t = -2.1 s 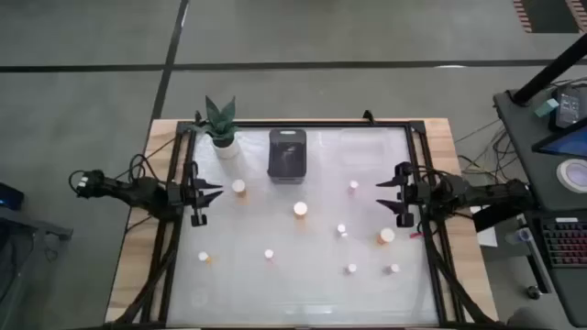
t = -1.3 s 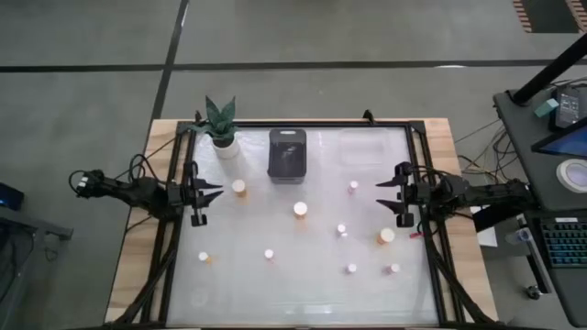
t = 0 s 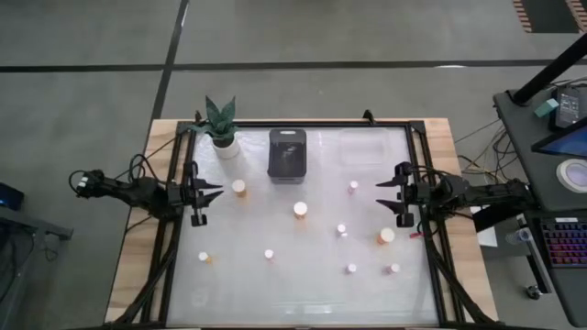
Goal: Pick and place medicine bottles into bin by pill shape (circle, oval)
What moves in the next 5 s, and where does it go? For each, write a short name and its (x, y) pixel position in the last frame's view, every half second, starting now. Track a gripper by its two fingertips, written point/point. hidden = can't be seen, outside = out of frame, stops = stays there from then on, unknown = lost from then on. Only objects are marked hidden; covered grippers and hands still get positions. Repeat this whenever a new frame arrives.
robot's left gripper: (226, 191)/(227, 194) (226, 191)/(227, 194) (226, 191)/(227, 194) (226, 191)/(227, 194) (226, 191)/(227, 194) (212, 188)/(211, 191) (197, 181)/(197, 184) (211, 167)/(212, 170) (227, 165)/(228, 168) (255, 194)/(255, 197) (269, 176)/(270, 179)
robot's right gripper: (371, 203)/(371, 190) (371, 203)/(371, 190) (371, 203)/(371, 190) (371, 203)/(371, 190) (373, 201)/(371, 189) (375, 197)/(373, 185) (375, 183)/(376, 172) (372, 170)/(376, 158) (352, 169)/(356, 157) (334, 179)/(338, 166) (320, 186)/(323, 173)

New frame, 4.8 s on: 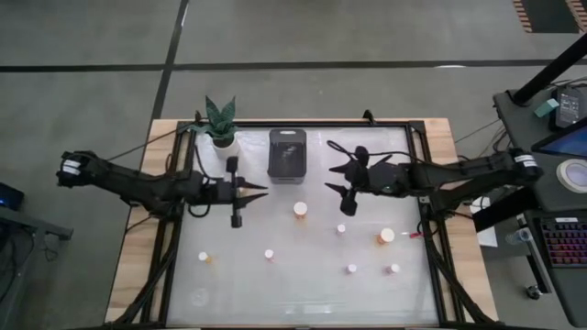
orange pill bottle with white cap: (300, 211) (300, 211) (300, 211) (300, 211) (300, 211) (300, 211) (300, 211) (300, 211) (305, 200) (316, 174) hidden
robot's left gripper: (269, 188)/(269, 191) (266, 162)/(267, 164) (262, 158)/(263, 160) stops
robot's right gripper: (324, 184)/(328, 171) (310, 194)/(313, 181) (304, 210)/(305, 197) (300, 211)/(302, 197) (297, 209)/(300, 196) (298, 214)/(301, 195) (297, 216)/(300, 199) (297, 214)/(300, 203) (303, 205)/(306, 193) (318, 160)/(324, 150) (338, 129)/(347, 123)

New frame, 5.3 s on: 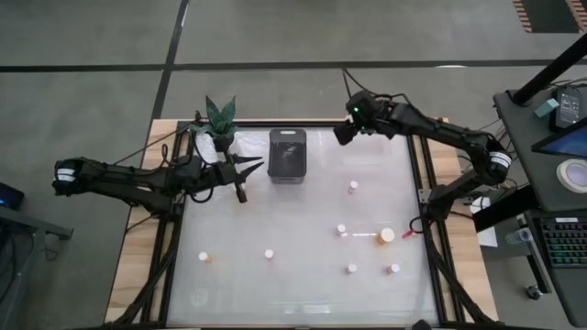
robot's left gripper: (263, 158)/(264, 161) (263, 158)/(264, 161) (263, 158)/(264, 161) (263, 158)/(264, 161) (263, 158)/(264, 161) (263, 158)/(264, 161) (263, 158)/(264, 161) (270, 170)/(270, 172) (292, 189)/(292, 192) (299, 211)/(299, 213) (286, 262)/(288, 263)
robot's right gripper: (345, 123)/(355, 118) (352, 129)/(362, 125) (351, 137)/(360, 132) (350, 138)/(361, 133) (350, 138)/(362, 131) (346, 142)/(357, 134) (336, 186)/(341, 173) (338, 206)/(338, 191) (348, 203)/(347, 186) stops

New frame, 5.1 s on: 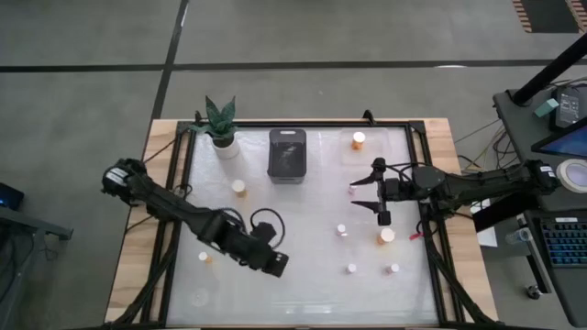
robot's left gripper: (277, 267)/(279, 268) (270, 254)/(270, 254) (269, 251)/(269, 251) (265, 251)/(267, 260) (267, 246)/(270, 261) (270, 249)/(272, 261) (269, 249)/(271, 261) (270, 252)/(271, 258) (284, 243)/(286, 249) (298, 201)/(300, 206) (292, 154)/(294, 159)

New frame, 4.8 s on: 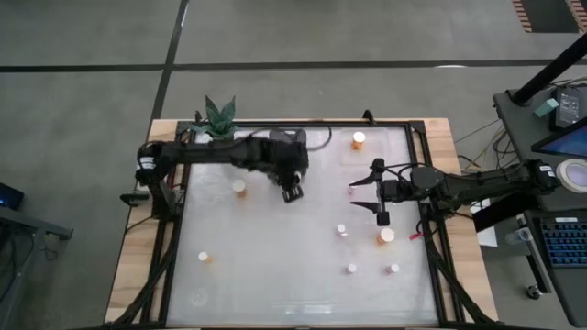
small pink bottle with white cap: (297, 177) hidden hidden hidden hidden hidden hidden hidden hidden (283, 142) (283, 142)
robot's left gripper: (295, 173)/(297, 178) (291, 139)/(293, 143) (291, 138)/(293, 142) (292, 138)/(293, 142) (285, 141)/(287, 145) (282, 137)/(285, 141) (282, 137)/(286, 142) (279, 134)/(284, 140) (285, 135)/(290, 143) (295, 196)/(295, 207) (293, 218)/(290, 228)

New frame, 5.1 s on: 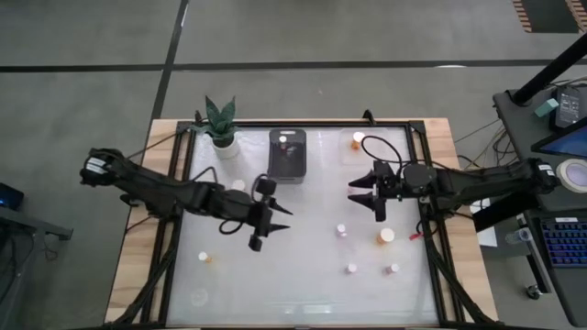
robot's left gripper: (292, 214)/(289, 225) (274, 201)/(273, 212) (268, 197)/(268, 208) stops
robot's right gripper: (348, 197)/(348, 185) (345, 194)/(349, 183) (351, 215)/(359, 205) (371, 243)/(381, 234) (382, 243)/(396, 233) (386, 241)/(404, 230) (384, 242)/(402, 231) (383, 243)/(400, 232) (380, 242)/(397, 233) stops

